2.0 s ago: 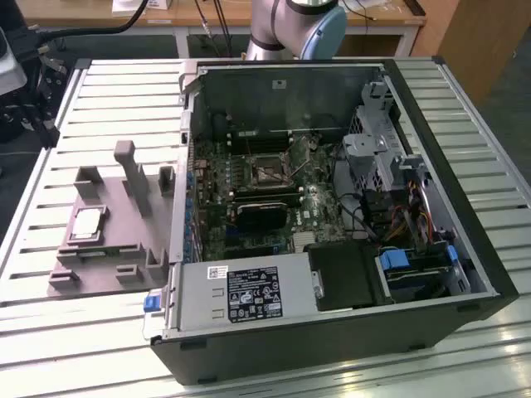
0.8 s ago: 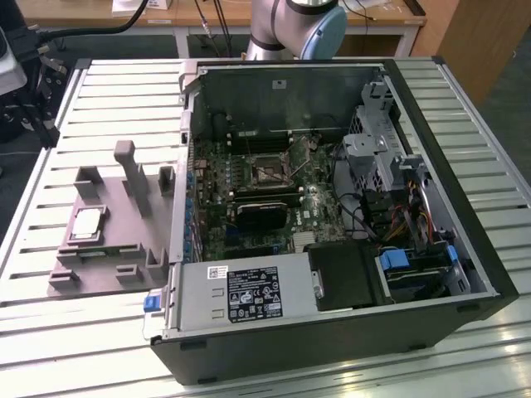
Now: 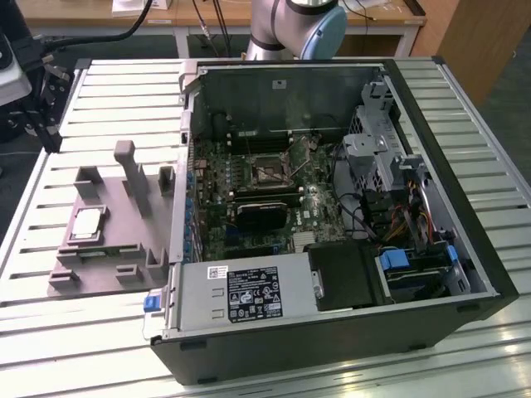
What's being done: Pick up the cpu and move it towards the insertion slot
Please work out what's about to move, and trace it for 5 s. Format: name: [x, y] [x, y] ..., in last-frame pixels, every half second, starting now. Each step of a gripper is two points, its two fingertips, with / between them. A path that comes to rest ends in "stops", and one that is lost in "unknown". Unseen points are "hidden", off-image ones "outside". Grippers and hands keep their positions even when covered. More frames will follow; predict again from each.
black two-finger gripper: [50, 153]/[56, 151] [53, 159]/[60, 157] [57, 164]/[64, 163] [60, 170]/[66, 168] [63, 175]/[69, 174] [66, 181]/[72, 179] [69, 186]/[75, 185] [71, 192]/[77, 190] [73, 197]/[79, 195] [73, 201]/[79, 199] [73, 206]/[78, 204]

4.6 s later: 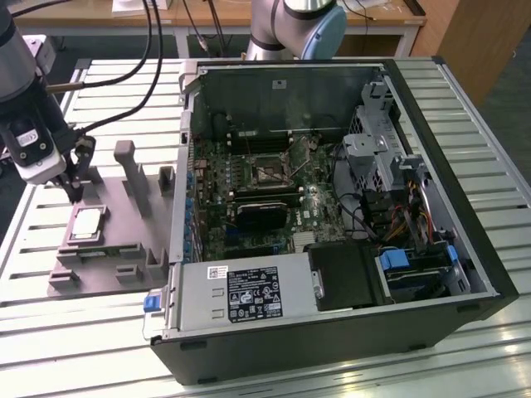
black two-finger gripper: [73, 202]/[79, 201] [72, 207]/[78, 205] [73, 211]/[79, 210] [74, 215]/[80, 213] [75, 219]/[81, 217] [78, 222]/[83, 221] [80, 226]/[85, 224] [80, 227]/[86, 226] [80, 228]/[86, 226] [80, 228]/[86, 226] [75, 229]/[92, 225]

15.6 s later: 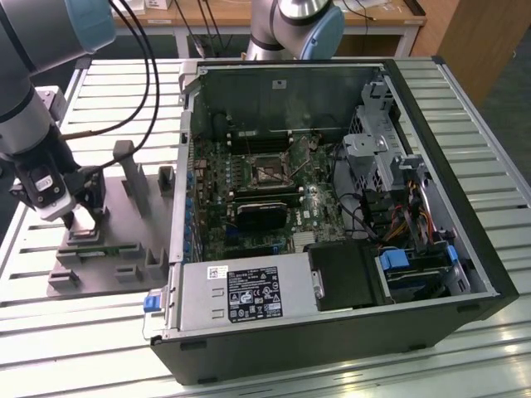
silver square CPU: [84, 219] [80, 215] [79, 211] [76, 208] [74, 204] [70, 199] [67, 193] [64, 187] [61, 182] [58, 176] [54, 170]
black two-finger gripper: [69, 228]/[97, 225] [66, 225]/[95, 221] [65, 221]/[93, 217] [62, 218]/[91, 213] [60, 214]/[90, 210] [56, 209]/[87, 204] [53, 203]/[84, 199] [49, 198]/[80, 194] [46, 193]/[78, 189] [42, 188]/[75, 183] [38, 182]/[71, 177]

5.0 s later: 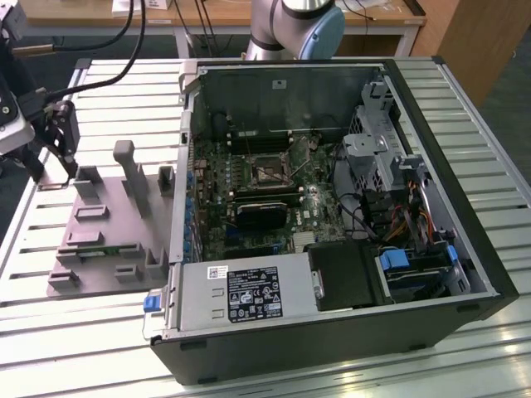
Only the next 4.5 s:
silver square CPU: [54, 170] [50, 165] [47, 159] [44, 153] [40, 147] [37, 142] [34, 136] [30, 131] [26, 124] [21, 118]
black two-finger gripper: [38, 182]/[71, 177] [34, 175]/[69, 171] [30, 170]/[66, 165] [26, 164]/[62, 159] [21, 159]/[59, 153] [17, 153]/[56, 147] [13, 148]/[53, 142] [9, 142]/[50, 136] [4, 136]/[46, 129] [0, 129]/[42, 123]

